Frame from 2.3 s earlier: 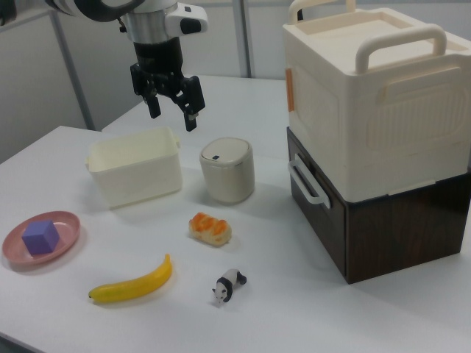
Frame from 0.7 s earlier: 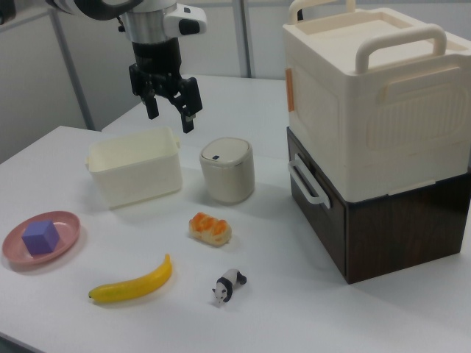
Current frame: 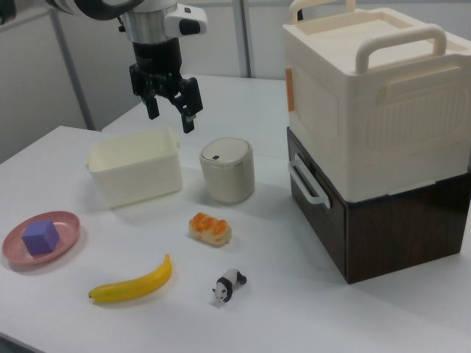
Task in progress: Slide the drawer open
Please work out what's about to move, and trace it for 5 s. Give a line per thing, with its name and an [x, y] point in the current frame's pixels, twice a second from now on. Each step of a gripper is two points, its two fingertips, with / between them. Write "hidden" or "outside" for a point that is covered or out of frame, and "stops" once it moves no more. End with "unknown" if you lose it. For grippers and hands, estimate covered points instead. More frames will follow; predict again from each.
gripper: [189, 131]/[157, 118] [193, 132]/[161, 120] [232, 146]/[193, 141] [269, 159]/[230, 162] [288, 176]/[251, 181] [304, 185]/[268, 192] [313, 183]/[276, 191] [313, 189]/[277, 199] [307, 188]/[272, 198] [305, 188]/[270, 199] [298, 186]/[263, 196]

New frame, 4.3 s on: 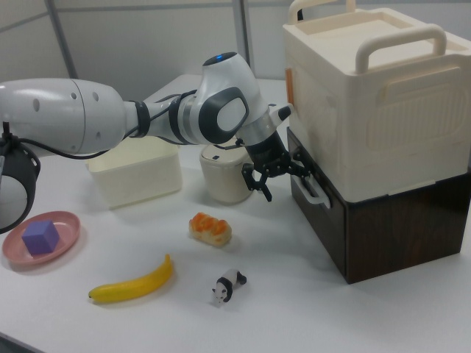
dark wooden drawer with white handle: [316, 185] [314, 186] [313, 187] [311, 188] [307, 190] [304, 192] [301, 193] stops
gripper: [307, 189]/[272, 199] [302, 187]/[267, 197] [297, 186]/[263, 196] [289, 184]/[256, 193] [278, 182]/[245, 191] [270, 183]/[237, 191] [265, 185]/[231, 192] [259, 186]/[225, 194] [257, 187]/[223, 194] [266, 172]/[230, 179] [257, 151]/[221, 156]

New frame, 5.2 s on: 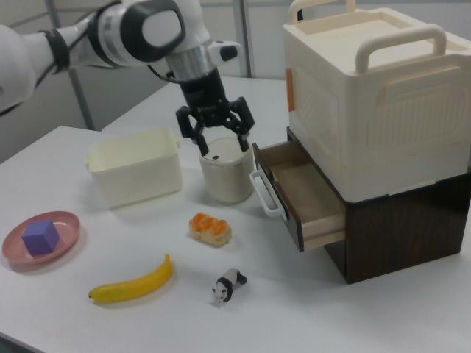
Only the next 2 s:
gripper: [246, 150]/[209, 154] [211, 137]/[180, 130] [194, 134]/[168, 122] stops

